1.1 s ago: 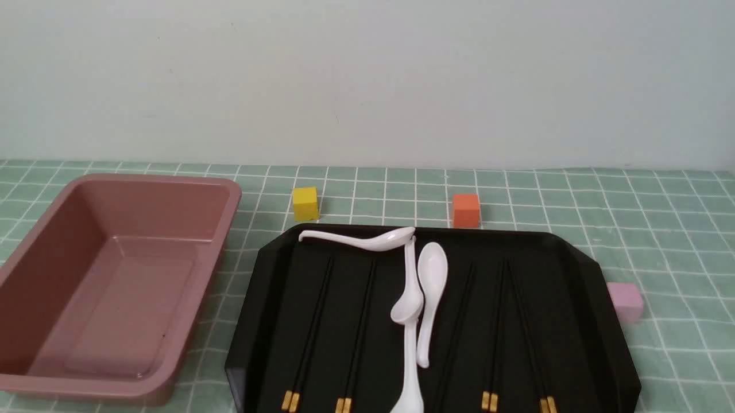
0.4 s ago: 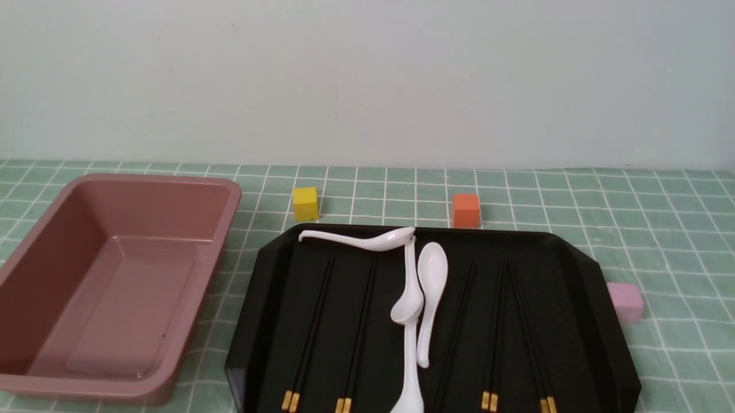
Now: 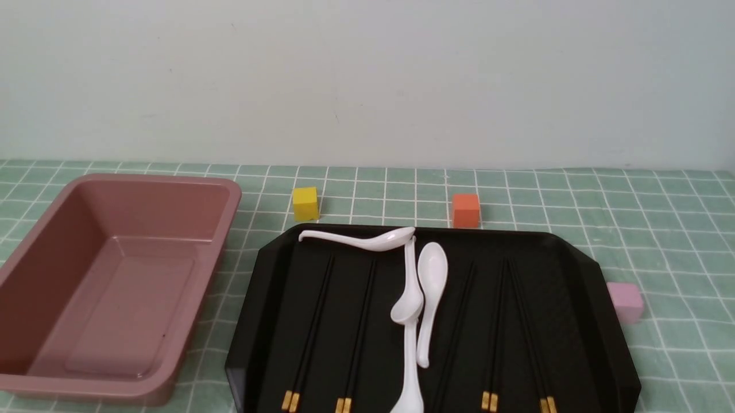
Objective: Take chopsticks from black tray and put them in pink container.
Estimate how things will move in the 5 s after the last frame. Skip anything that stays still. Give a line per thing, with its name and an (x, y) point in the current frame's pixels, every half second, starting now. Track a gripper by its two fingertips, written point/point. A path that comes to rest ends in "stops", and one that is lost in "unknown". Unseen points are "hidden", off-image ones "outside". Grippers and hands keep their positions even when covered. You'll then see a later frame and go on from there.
black chopstick with gold band: (307, 338) (307, 338) (307, 338) (307, 338) (307, 338) (307, 338) (307, 338) (308, 338) (307, 327) (210, 260) (112, 242)
black chopstick with gold band: (312, 340) (312, 340) (312, 340) (312, 340) (312, 340) (312, 340) (313, 340) (313, 340) (313, 328) (216, 261) (119, 243)
robot's left gripper: outside outside outside outside (151, 393)/(151, 393) (271, 377)/(280, 376) (278, 356)/(308, 361) (290, 363)/(319, 367) (303, 365)/(314, 366) (247, 248)/(261, 246) (53, 268)/(67, 265)

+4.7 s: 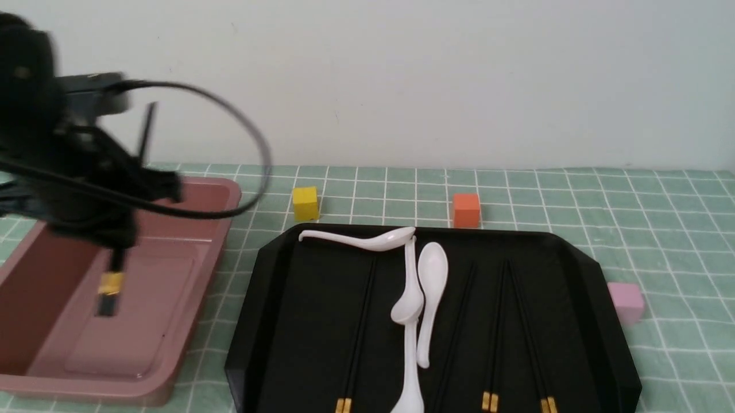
black chopstick with gold band: (125, 211) (100, 268) (99, 301) (105, 307) stops
black chopstick with gold band: (132, 212) (107, 270) (113, 301) (124, 307) stops
robot's left gripper: (107, 237)/(122, 236) (69, 300)/(81, 297) (78, 302)/(99, 300) (50, 273)/(57, 272) (33, 288)/(33, 288) (58, 331)/(58, 331) (44, 332)/(44, 332) (13, 401)/(13, 401) outside outside outside

